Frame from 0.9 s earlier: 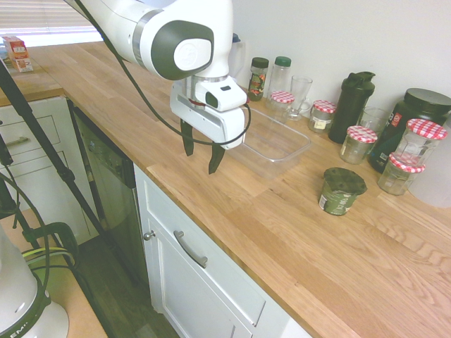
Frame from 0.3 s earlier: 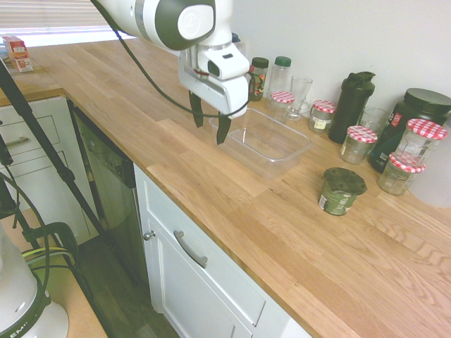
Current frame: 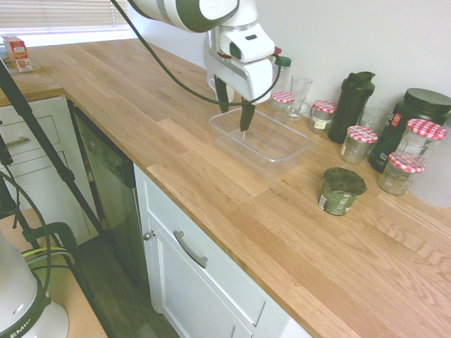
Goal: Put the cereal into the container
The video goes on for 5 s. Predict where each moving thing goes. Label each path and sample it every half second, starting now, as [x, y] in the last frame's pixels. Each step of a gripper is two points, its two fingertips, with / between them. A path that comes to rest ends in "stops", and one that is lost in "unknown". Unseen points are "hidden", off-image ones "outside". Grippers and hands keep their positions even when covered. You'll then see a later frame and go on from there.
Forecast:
green cereal cup: [342, 191] [342, 191] [342, 191] [342, 191] [342, 191] [342, 189] [337, 173] [315, 118] [276, 104] [265, 121] [269, 129]
gripper: [244, 128]/[226, 111] [290, 155]/[272, 133] [312, 191]/[294, 166] [323, 203]/[307, 178] [336, 208]/[321, 184] [347, 206]/[332, 183] [349, 200]/[334, 176] [344, 141]/[329, 123] [275, 106]/[262, 94] [270, 129]/[259, 117] [276, 137]/[265, 125]

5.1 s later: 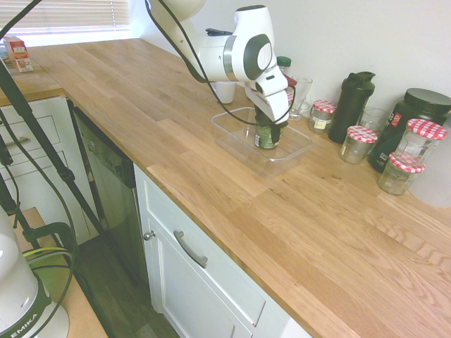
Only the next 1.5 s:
gripper: [275, 138]/[265, 126] [274, 140]/[264, 128] [272, 148]/[260, 135] [267, 148]/[254, 135]

